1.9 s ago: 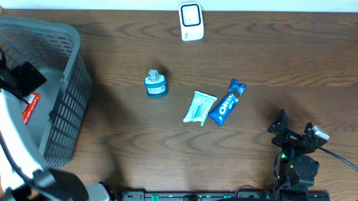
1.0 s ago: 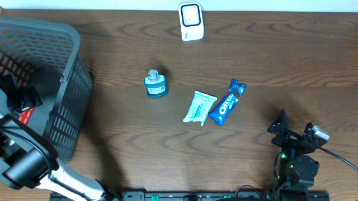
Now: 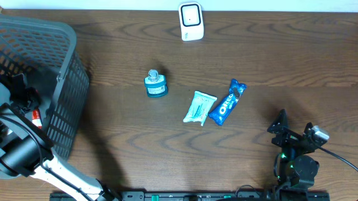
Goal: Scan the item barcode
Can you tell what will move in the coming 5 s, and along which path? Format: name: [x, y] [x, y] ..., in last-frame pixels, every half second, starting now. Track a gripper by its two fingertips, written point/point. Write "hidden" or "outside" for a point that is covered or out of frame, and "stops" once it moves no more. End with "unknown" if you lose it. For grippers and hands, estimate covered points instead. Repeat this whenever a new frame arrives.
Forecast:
red stick packet: [35, 109] [38, 77] [40, 45] [148, 55] [184, 79] [220, 102] [240, 118] [228, 110] [222, 105] stops
blue Oreo pack: [228, 102] [228, 102] [228, 102] [228, 102] [228, 102] [228, 102] [227, 102] [217, 94] [209, 88] hidden hidden
mint green wipes packet: [200, 108] [200, 108] [200, 108] [200, 108] [200, 108] [200, 108] [200, 108] [193, 105] [185, 102] hidden hidden
robot's left gripper: [35, 108]/[36, 107] [42, 95]/[43, 94] [26, 42]/[27, 42] [190, 68]/[191, 69] [222, 98]/[223, 98] [231, 102]/[232, 102] [246, 116]/[247, 117] [227, 104]/[228, 104] [217, 98]/[235, 109] [225, 85]/[249, 100] [196, 29]/[230, 47]
robot's right gripper: [283, 110]/[307, 123] [283, 110]/[307, 123] [283, 110]/[307, 123] [283, 110]/[307, 123] [283, 110]/[307, 123] [283, 110]/[307, 123] [283, 110]/[307, 123] [283, 110]/[307, 123] [283, 110]/[307, 123] [283, 110]/[307, 123] [264, 112]/[286, 117]

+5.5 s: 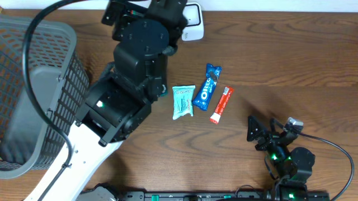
robot's left gripper: outside/[163, 3] outside/[104, 3] [18, 43]/[75, 42] outside/[40, 81] outside/[49, 106] outside/[38, 104] outside/[39, 105] outside/[44, 105] stops
robot's right gripper: [250, 116]/[269, 120] [246, 118]/[264, 119] [248, 109]/[268, 111] [220, 101]/[242, 98] [221, 103]/[238, 108] [215, 97]/[230, 102] [215, 97]/[227, 100] [215, 98]/[226, 101] [219, 97]/[219, 97] [216, 107]/[232, 110] [212, 103]/[226, 104]

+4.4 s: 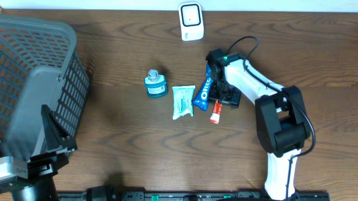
red stick packet: [219, 104] [220, 105] [223, 106] [226, 109] [219, 114] [204, 112] [200, 114] [202, 114] [202, 113] [203, 112] [205, 110]
robot's left gripper: outside/[44, 105] outside/[44, 105] outside/[44, 105] outside/[44, 105] outside/[44, 105] outside/[44, 105] outside/[37, 105] stops
robot's right gripper: [215, 105]/[231, 108] [212, 104]/[226, 105] [213, 103]/[226, 104] [230, 108]/[230, 108] [224, 113]/[224, 113] [205, 106]/[205, 106] [193, 93]/[193, 93] [188, 105]/[201, 93] [197, 107]/[212, 98] [196, 110]/[209, 104] [201, 114]/[212, 109]

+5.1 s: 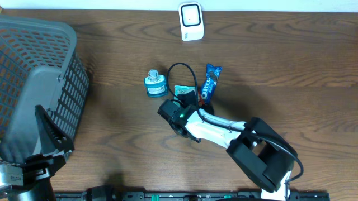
red stick packet: [205, 109] [213, 109] [195, 115] [169, 127] [162, 127] [163, 121] [163, 120] [168, 112] [174, 103] [182, 80] hidden
robot's left gripper: outside/[38, 105] outside/[39, 105] outside/[39, 105] outside/[27, 107] outside/[30, 107] outside/[33, 147] [2, 167]/[68, 160] [30, 148]/[86, 151] [58, 111]/[95, 110] [75, 110]/[103, 106] [77, 110]/[104, 106]
robot's right gripper: [202, 113]/[212, 109] [215, 115]/[215, 115] [189, 120]/[189, 120] [165, 138]/[165, 138] [164, 129]/[164, 129] [165, 126]/[165, 126] [165, 126]/[165, 126] [169, 117]/[169, 117] [174, 108]/[174, 108] [182, 83]/[182, 83] [208, 45]/[208, 45]

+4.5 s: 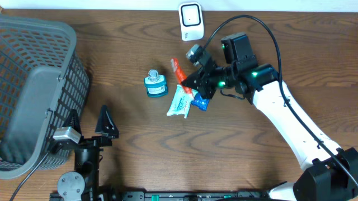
red stick packet: [182, 79] hidden hidden hidden hidden [219, 39] hidden [333, 88] hidden [354, 109] [354, 109]
robot's left gripper: [75, 110]/[103, 106] [77, 110]/[104, 106] [79, 112]/[106, 107] [98, 145]/[121, 135] stops
robot's right gripper: [184, 80]/[184, 80] [209, 43]/[209, 43] [207, 15]/[207, 15] [208, 24]/[208, 24] [204, 25]/[204, 25] [215, 35]/[215, 35] [270, 57]/[270, 57] [341, 90]/[341, 90] [351, 107]/outside [298, 63]/[325, 72] [215, 64]/[239, 69]

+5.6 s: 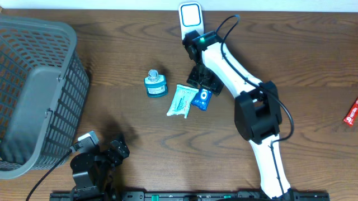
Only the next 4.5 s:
blue Oreo pack: [208, 87] [208, 86] [210, 84] [212, 82] [206, 73] [200, 65] [195, 60] [194, 69] [193, 63] [195, 90]
robot's right gripper: [198, 87]/[216, 95] [205, 85]/[216, 90] [215, 95]/[215, 95] [213, 82]/[213, 82] [208, 70]/[208, 70] [204, 66]/[204, 66] [189, 64]/[189, 64] [188, 63]/[188, 63] [191, 67]/[191, 67] [192, 94]/[192, 94]

